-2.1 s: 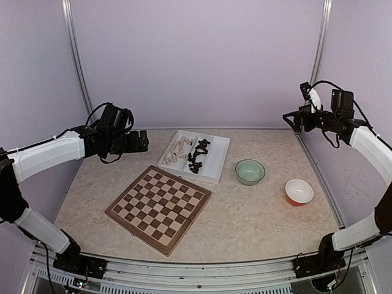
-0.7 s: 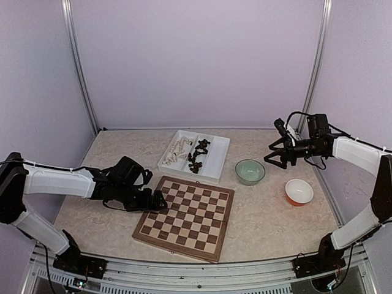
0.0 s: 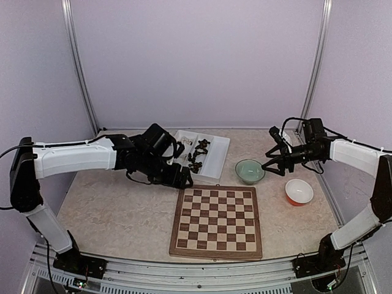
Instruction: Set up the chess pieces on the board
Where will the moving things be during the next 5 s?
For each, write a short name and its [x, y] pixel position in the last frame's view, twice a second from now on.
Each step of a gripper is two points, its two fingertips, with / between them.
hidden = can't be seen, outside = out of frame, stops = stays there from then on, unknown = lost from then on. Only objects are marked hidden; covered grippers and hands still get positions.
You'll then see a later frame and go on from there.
white tray of chess pieces: [195, 156] [195, 156] [192, 155] [175, 158] [147, 166] [144, 180] [141, 194] [141, 194] [141, 194] [142, 200] [143, 205]
white chess pawn: hidden [166, 162] [164, 162] [148, 169] [122, 181] [120, 201] [134, 221] [134, 221] hidden hidden [157, 230]
white chess piece: hidden [174, 156] [172, 156] [155, 162] [127, 173] [124, 187] hidden [130, 206] hidden hidden [141, 219]
white chess piece: hidden [172, 160] [170, 160] [154, 166] [127, 177] [127, 195] [142, 213] [142, 213] hidden hidden [160, 221]
robot's left gripper: [172, 182]/[192, 185] [158, 152]/[169, 151] [159, 158]/[163, 158] [139, 163]/[140, 163] [113, 177]/[113, 177] [115, 200]/[116, 199] [118, 222]/[131, 221] [123, 201]/[125, 201] [133, 221]/[133, 221] [161, 228]/[161, 228] [155, 211]/[167, 215]
robot's right gripper: [262, 167]/[266, 155] [262, 170]/[266, 159] [261, 172]/[265, 160] [260, 174]/[264, 164] [258, 177]/[261, 167] [255, 179]/[257, 169] [252, 182]/[254, 172] [252, 182]/[254, 173] [252, 183]/[253, 174] stops

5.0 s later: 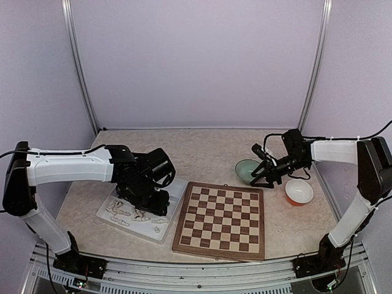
white chess pawn: [157, 230] [157, 230] [157, 230] hidden hidden hidden hidden hidden hidden [187, 231] [187, 231]
robot's left gripper: [154, 211]/[166, 214] [148, 222]/[157, 225] [153, 224]/[160, 226] [151, 227]/[159, 230] [154, 232]/[158, 233] [165, 212]/[168, 213] [182, 223]/[184, 224] [186, 227]/[188, 228] [186, 230]/[189, 232] [183, 224]/[192, 229] [140, 202]/[151, 205]

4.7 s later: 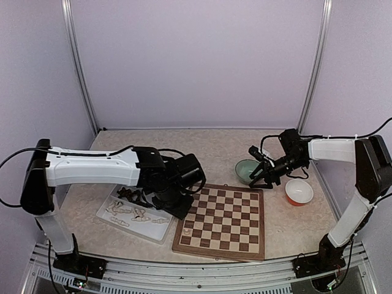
robot's left gripper: [175, 209]/[186, 214] [136, 208]/[148, 212] [138, 213]/[149, 218] [136, 212]/[147, 217] [135, 211]/[146, 215] [135, 214]/[143, 217] [133, 214]/[140, 217] [132, 211]/[138, 213] [132, 206]/[136, 208] [141, 189]/[144, 190] [184, 153]/[187, 153]
robot's right gripper: [250, 186]/[251, 178] [249, 186]/[249, 178] [248, 186]/[248, 178] [248, 187]/[248, 179] [248, 187]/[248, 180] [247, 188]/[247, 180] [247, 188]/[247, 181] [246, 188]/[246, 181] [246, 189]/[246, 181] [243, 186]/[243, 179] [216, 171]/[214, 162]

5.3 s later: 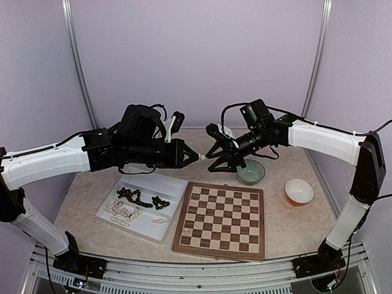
white chess piece: [201, 157] [205, 161] [213, 170] [222, 176] hidden hidden [230, 186] [216, 215] hidden hidden hidden
robot's left gripper: [195, 157]/[197, 157] [198, 162]/[201, 162] [197, 168]/[199, 168] [184, 168]/[190, 168] [208, 191]/[215, 193] [222, 183]/[228, 184] [225, 185]/[227, 185] [208, 213]/[211, 214] [206, 232]/[209, 234] [203, 237]/[205, 240] [204, 239]/[207, 242]
robot's right gripper: [209, 170]/[207, 157] [206, 170]/[203, 161] [207, 173]/[206, 170] [228, 184]/[227, 181] [229, 186]/[228, 184] [229, 190]/[228, 187] [231, 193]/[228, 185] [250, 170]/[249, 161] stops

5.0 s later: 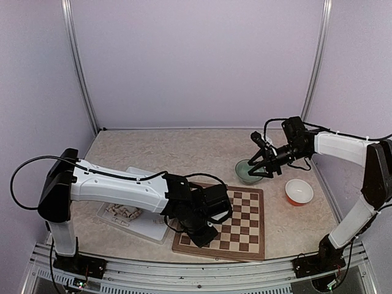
robot's left gripper: [204, 239]/[207, 242] [202, 237]/[208, 245] [176, 208]/[187, 215] [151, 214]/[160, 219] [153, 216]/[162, 222] [156, 222]/[163, 226] [159, 225]/[166, 230] [161, 227]/[166, 231] [162, 231]/[165, 233] [154, 220]/[157, 222] [172, 200]/[175, 202]
robot's right gripper: [250, 173]/[250, 164] [250, 174]/[250, 165] [250, 175]/[250, 166] [249, 176]/[249, 167] [249, 176]/[249, 168] [249, 177]/[249, 169] [249, 178]/[248, 170] [248, 179]/[247, 171] [247, 180]/[246, 172] [237, 178]/[236, 172] [199, 180]/[197, 175]

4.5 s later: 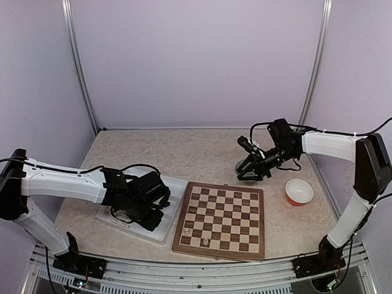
white chess piece: hidden hidden [187, 192] [196, 185] [212, 179] [248, 213] [252, 244] hidden [254, 246] stops
robot's left gripper: [154, 223]/[157, 224] [170, 201]/[173, 203] [184, 196]/[187, 198] [185, 199]/[188, 201] [182, 198]/[185, 200] [179, 183]/[182, 184] [178, 181]/[181, 183] [176, 182]/[179, 183] [184, 189]/[187, 190] [199, 204]/[201, 205] [205, 211]/[207, 212]
robot's right gripper: [238, 178]/[238, 172] [201, 180]/[199, 175] [191, 190]/[189, 186] [190, 188]/[190, 187] [211, 171]/[211, 170] [252, 214]/[252, 211] [255, 244]/[254, 242] [253, 248]/[251, 245] [245, 230]/[240, 219] [221, 198]/[218, 186] [212, 212]/[207, 199]

